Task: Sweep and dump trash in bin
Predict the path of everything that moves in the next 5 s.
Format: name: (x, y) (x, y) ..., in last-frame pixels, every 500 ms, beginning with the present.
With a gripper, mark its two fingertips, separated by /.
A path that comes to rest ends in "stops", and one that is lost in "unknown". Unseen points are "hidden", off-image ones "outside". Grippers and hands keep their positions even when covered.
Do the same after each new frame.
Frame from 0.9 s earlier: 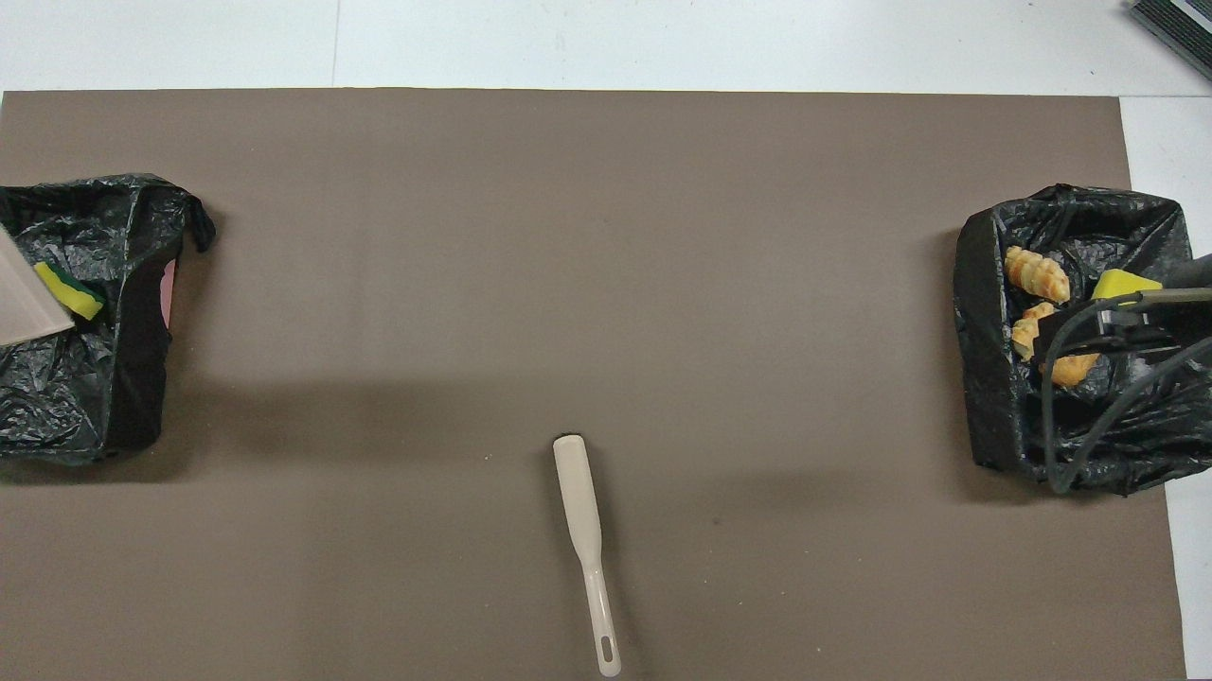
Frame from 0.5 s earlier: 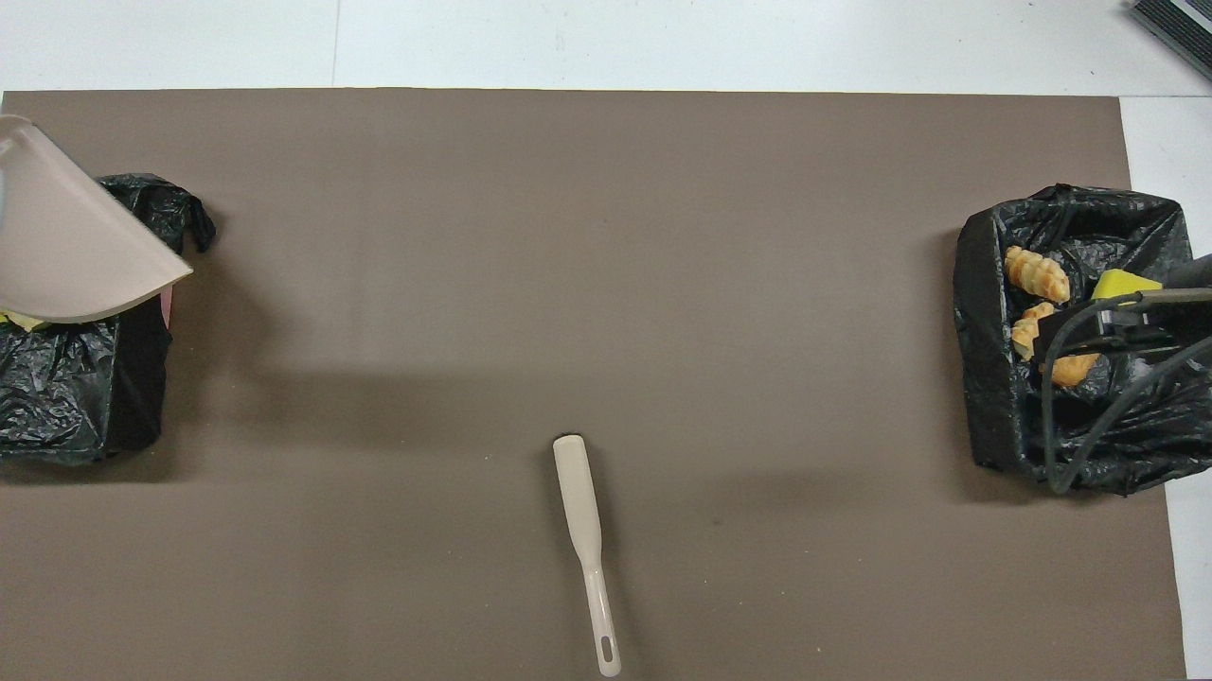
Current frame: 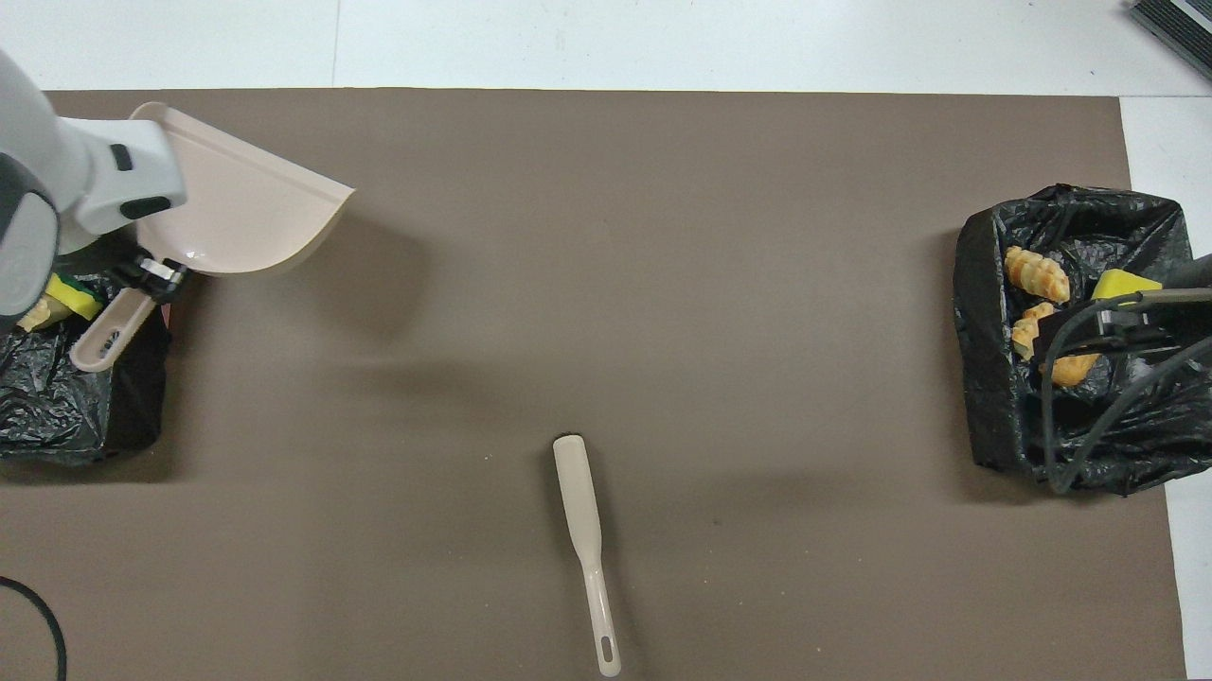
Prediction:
beige dustpan: (222, 214) (431, 214) (560, 253) (583, 273) stops
robot's left gripper: (157, 290)/(127, 278) (429, 292)/(401, 290) (572, 325)/(547, 324) (591, 346)/(568, 345) (600, 338)/(563, 340) (535, 304)/(460, 310) (352, 299)/(266, 298) (220, 309)/(129, 307) (145, 306)/(37, 305) (116, 325)/outside (125, 327)/(8, 328)

